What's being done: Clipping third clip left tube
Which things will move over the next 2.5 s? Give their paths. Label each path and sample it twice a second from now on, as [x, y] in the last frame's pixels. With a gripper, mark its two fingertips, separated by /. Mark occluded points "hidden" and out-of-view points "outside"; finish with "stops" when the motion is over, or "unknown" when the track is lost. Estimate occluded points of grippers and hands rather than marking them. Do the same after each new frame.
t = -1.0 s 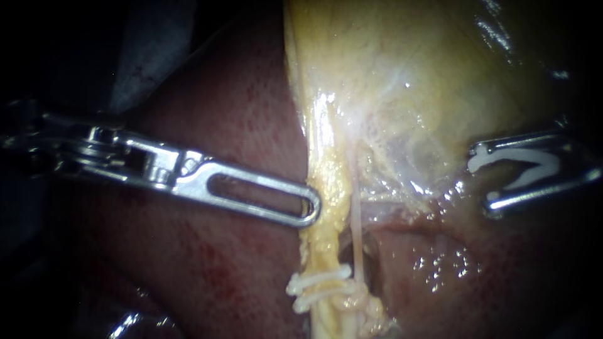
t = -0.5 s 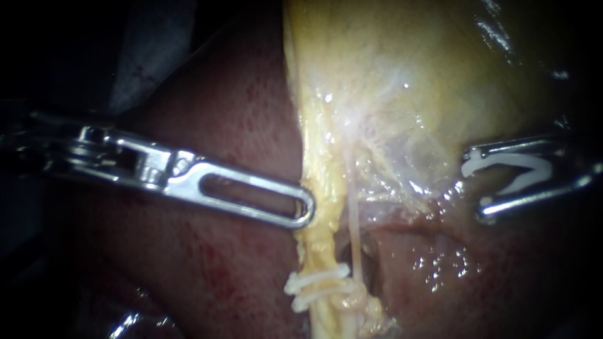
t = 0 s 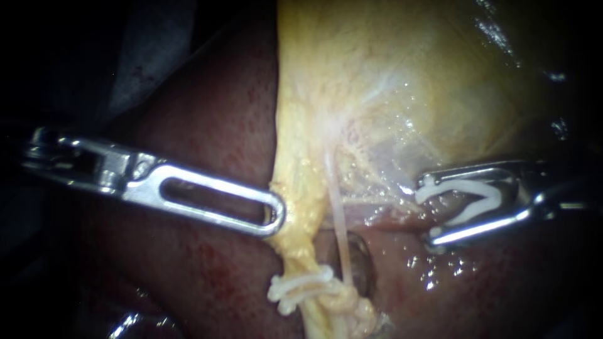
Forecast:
white surgical clip: [460, 205] [382, 243] [338, 250] [302, 258] [296, 254] [292, 252]
right gripper: [420, 182]/[428, 243] [347, 223]/[348, 281] [303, 232]/[302, 287] [268, 240]/[270, 295] [263, 239]/[264, 289] [259, 237]/[258, 283]

